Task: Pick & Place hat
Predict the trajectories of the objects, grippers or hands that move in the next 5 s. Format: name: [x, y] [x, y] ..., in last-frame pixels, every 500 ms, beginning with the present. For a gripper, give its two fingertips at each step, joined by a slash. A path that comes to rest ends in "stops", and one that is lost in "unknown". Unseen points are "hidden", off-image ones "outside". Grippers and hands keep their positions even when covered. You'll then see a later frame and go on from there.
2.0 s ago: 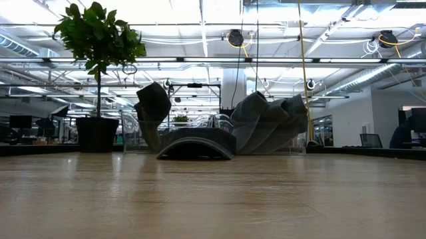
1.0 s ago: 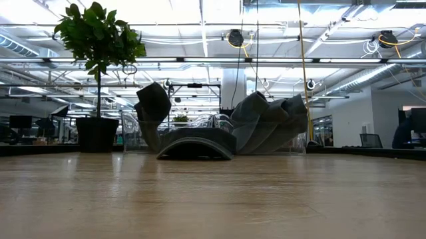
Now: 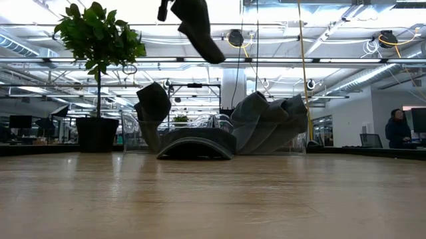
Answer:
grey visor hat: [198, 29] [185, 53] [175, 62] [172, 85] [169, 103] [169, 112] [182, 105] [170, 113] [165, 116] stops
robot's left gripper: outside [191, 24]/[192, 23] [186, 35]/[186, 34] [190, 63]/[190, 62] [181, 78]/[182, 78] [180, 90]/[181, 89] [191, 76]/[192, 76] [176, 87]/[177, 87] [177, 87]/[178, 87] [169, 90]/[177, 88] [164, 79]/[180, 72]

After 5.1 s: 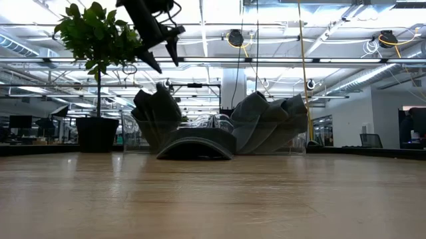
grey visor hat: [196, 143] [196, 143] [196, 143] [196, 143] [196, 143] [196, 143] [196, 143] [197, 143] [198, 143] [199, 136] [200, 103]
robot's left gripper: [163, 74]/[179, 66] [179, 33]/[191, 15] outside outside outside outside outside outside outside outside outside
robot's right gripper: outside outside outside outside outside [190, 14]/[193, 14] [183, 93]/[187, 81] [197, 140]/[201, 125] [200, 145]/[204, 129] [206, 144]/[207, 137] [204, 123]/[204, 123]

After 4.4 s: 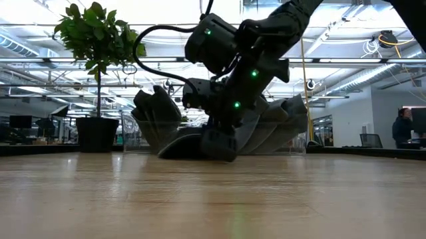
grey visor hat: [198, 143] [199, 110] [206, 70] [228, 15] hidden hidden hidden hidden hidden hidden hidden
robot's right gripper: [205, 147]/[208, 136] [204, 132]/[204, 132] [224, 47]/[224, 47] outside outside outside outside outside outside outside outside

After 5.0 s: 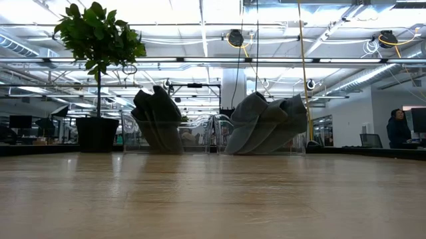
robot's right gripper: outside outside outside outside outside outside outside outside outside [416, 38]/[396, 47] [339, 76]/[337, 80]

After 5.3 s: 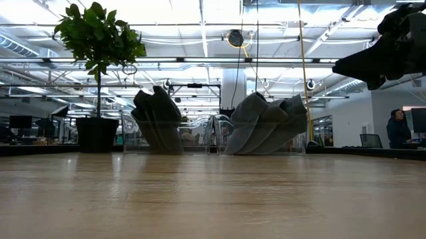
grey visor hat: hidden hidden hidden [198, 23] [191, 53] [187, 80] [186, 98] [188, 112] [189, 120] stops
robot's left gripper: outside outside outside outside [203, 44]/[203, 44] [202, 64]/[202, 64] [196, 84]/[196, 84] [202, 99]/[202, 99] [196, 115]/[196, 115] [195, 108]/[200, 106] [192, 81]/[201, 75]

